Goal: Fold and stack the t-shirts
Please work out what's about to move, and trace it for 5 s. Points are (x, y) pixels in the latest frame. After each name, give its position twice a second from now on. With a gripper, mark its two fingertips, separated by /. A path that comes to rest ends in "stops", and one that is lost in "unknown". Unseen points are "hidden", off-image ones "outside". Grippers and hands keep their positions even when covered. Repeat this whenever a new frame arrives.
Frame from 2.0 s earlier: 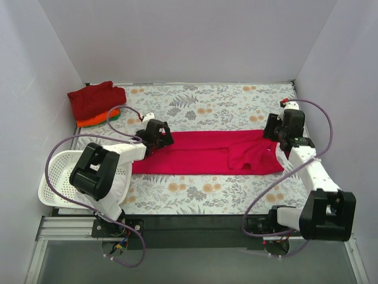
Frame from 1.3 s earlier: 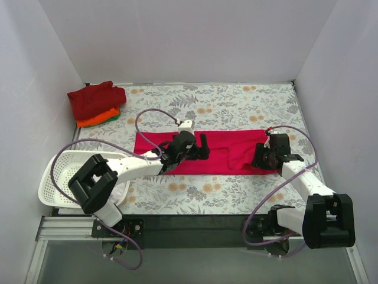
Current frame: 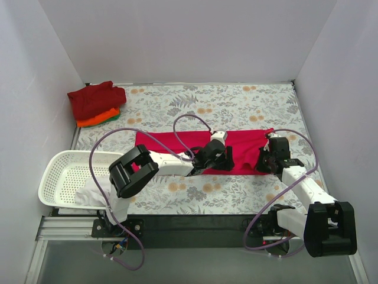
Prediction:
robot's left gripper: (223, 163)/(234, 165) (229, 164)/(236, 166) (229, 166)/(231, 167) (228, 166)/(230, 167) (216, 154)/(235, 158) (183, 153)/(202, 154) (184, 155)/(203, 154) (197, 168)/(216, 167) (212, 166)/(230, 169) (197, 161)/(217, 165) (183, 180)/(202, 183)
robot's right gripper: (255, 166)/(256, 167) (256, 166)/(257, 166) (259, 165)/(261, 165) (264, 163)/(265, 164) (258, 158)/(270, 160) (253, 158)/(263, 160) (249, 139)/(258, 141) (236, 115)/(245, 116) (222, 103)/(231, 102) (227, 114)/(238, 113) (222, 135)/(233, 134)

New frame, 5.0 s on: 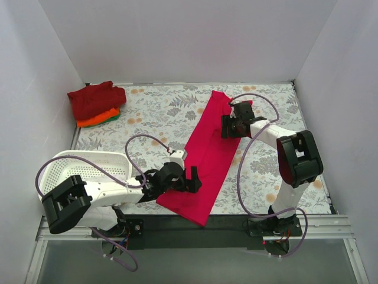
crimson pink t-shirt: (207, 159) (206, 152) stops
robot's left gripper: (183, 180)/(202, 184) (189, 186)/(206, 189) (200, 187)/(216, 188) (199, 179)/(217, 182) (187, 168)/(206, 172) (172, 187)/(191, 188) (174, 194)/(189, 194) (175, 199)/(185, 198) (175, 202)/(182, 201) (178, 203)/(184, 202) (180, 204)/(182, 203)
robot's right gripper: (222, 136)/(233, 135) (219, 128)/(230, 127) (213, 120)/(223, 119) (212, 122)/(222, 120) (223, 133)/(236, 131) (221, 182)/(234, 180) (222, 199)/(235, 198) (224, 204)/(234, 204) (226, 204)/(233, 204) (225, 204)/(231, 204) (227, 205)/(229, 205)

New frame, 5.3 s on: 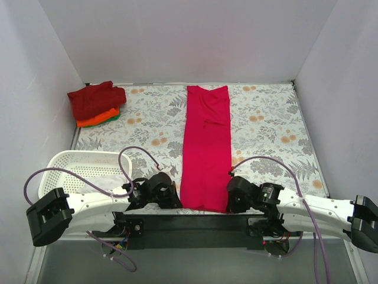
crimson pink t-shirt: (207, 151) (207, 149) (208, 141) (208, 133) (208, 128) (208, 125) stops
robot's left gripper: (181, 206)/(183, 206) (187, 195)/(189, 195) (191, 169)/(193, 169) (192, 151)/(194, 151) (192, 133)/(193, 132) (190, 121)/(192, 121) (180, 122)/(190, 119) (172, 131)/(187, 127) (174, 148)/(189, 144) (179, 152)/(194, 149) (182, 152)/(186, 152)
robot's right gripper: (226, 210)/(228, 210) (222, 194)/(223, 194) (226, 170)/(228, 170) (226, 154)/(227, 154) (228, 135)/(229, 135) (227, 124)/(228, 124) (226, 123)/(234, 122) (227, 132)/(239, 131) (221, 149)/(234, 148) (220, 154)/(232, 154) (222, 156)/(228, 156)

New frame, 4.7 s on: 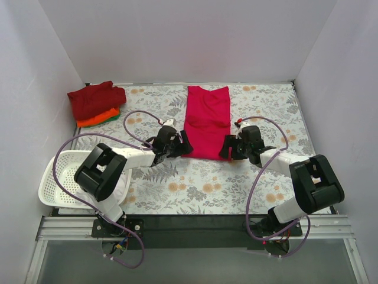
crimson pink t-shirt: (207, 124) (209, 125) (204, 150) (204, 170) (204, 184) (201, 182) (200, 181) (199, 177) (199, 173) stops
robot's left gripper: (179, 152)/(192, 149) (184, 153)/(186, 153) (183, 183)/(185, 183) (181, 202)/(183, 202) (186, 208)/(187, 209) (184, 191)/(186, 191) (185, 173)/(186, 173) (181, 161)/(183, 160) (182, 156)/(184, 156) (170, 141)/(185, 137) (169, 159)/(184, 156)
robot's right gripper: (219, 154)/(231, 154) (224, 159)/(225, 159) (227, 179)/(229, 179) (226, 202)/(227, 202) (225, 207)/(226, 207) (220, 190)/(221, 190) (217, 175)/(218, 174) (215, 165)/(216, 164) (219, 161)/(220, 161) (216, 148)/(231, 146) (220, 150)/(236, 147)

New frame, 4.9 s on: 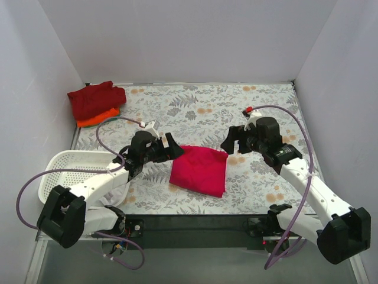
crimson pink t-shirt: (198, 171) (198, 171) (198, 171) (195, 175) (194, 175) (194, 175) (195, 175) (195, 172) (190, 162) (164, 115) (131, 93)
robot's left gripper: (169, 154)/(184, 151) (164, 164)/(179, 160) (154, 166)/(169, 159) (154, 167)/(169, 160) (162, 170)/(176, 164) (169, 169)/(182, 164) (183, 171)/(196, 169) (189, 174)/(192, 173) (185, 160)/(189, 160) (162, 112)/(165, 111) (124, 88)/(127, 87)
robot's right gripper: (221, 145)/(237, 142) (200, 170)/(213, 164) (180, 173)/(194, 165) (174, 184)/(188, 175) (189, 172)/(207, 163) (206, 174)/(224, 169) (205, 173)/(212, 172) (204, 176)/(209, 175) (210, 179)/(218, 177) (213, 181)/(221, 178) (208, 182)/(215, 178)

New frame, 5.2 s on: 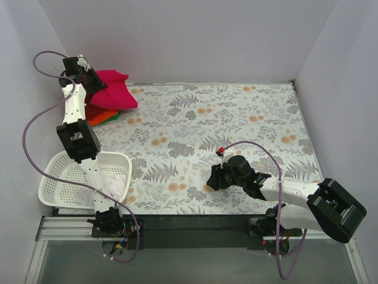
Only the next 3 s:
crimson pink t-shirt: (112, 91) (101, 89) (98, 93) stops
robot's left gripper: (105, 88)/(108, 86) (85, 83)/(88, 81) (83, 98)/(93, 91) (75, 103)/(91, 90) (97, 102)/(117, 88) (121, 134)/(142, 124) (124, 135)/(145, 125)
robot's right gripper: (207, 182)/(214, 179) (207, 183)/(213, 180) (206, 183)/(212, 180) (205, 183)/(213, 179) (205, 178)/(217, 172) (220, 149)/(235, 146) (238, 136)/(256, 135)

